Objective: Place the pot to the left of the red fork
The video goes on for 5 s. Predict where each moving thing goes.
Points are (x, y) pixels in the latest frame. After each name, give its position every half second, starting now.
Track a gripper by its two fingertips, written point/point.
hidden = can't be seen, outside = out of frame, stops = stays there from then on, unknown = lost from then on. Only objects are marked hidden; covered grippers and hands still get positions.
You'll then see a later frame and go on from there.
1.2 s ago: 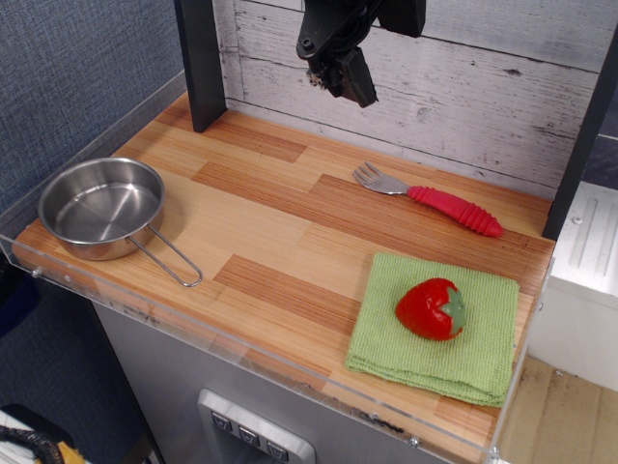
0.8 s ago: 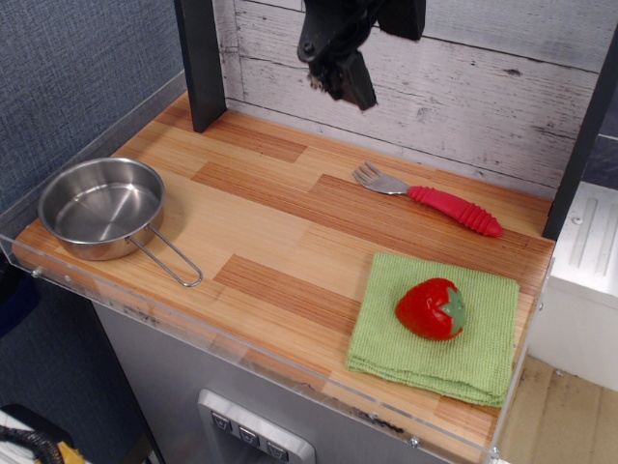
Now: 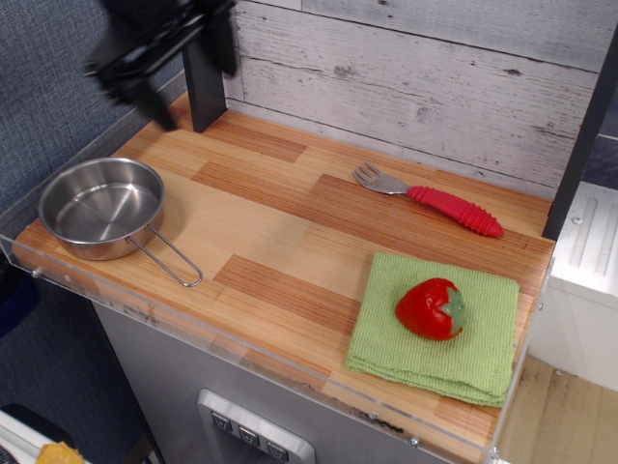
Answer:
small steel pot with wire handle: (104, 210) (104, 210) (104, 210) (104, 212) (105, 213) (106, 221) (112, 223) (150, 173) (210, 134) (244, 151) (257, 170)
black robot gripper: (170, 129)/(231, 74) (129, 168)/(192, 125) (106, 203)/(167, 171) (125, 226)/(182, 197) (144, 224)/(185, 211) (154, 217)/(179, 213) (160, 204)/(176, 202) (194, 152)/(209, 149) (252, 114)/(266, 111) (287, 136)/(302, 134) (302, 161)/(317, 160)

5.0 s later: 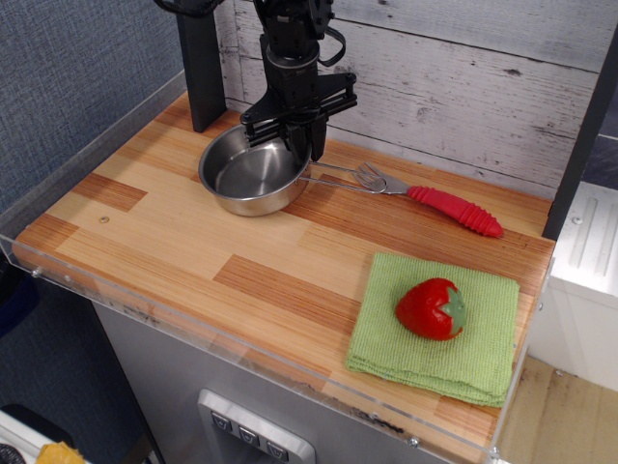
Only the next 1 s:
black robot gripper: (302, 161)/(317, 160) (289, 173)/(321, 160) (280, 183)/(331, 159)

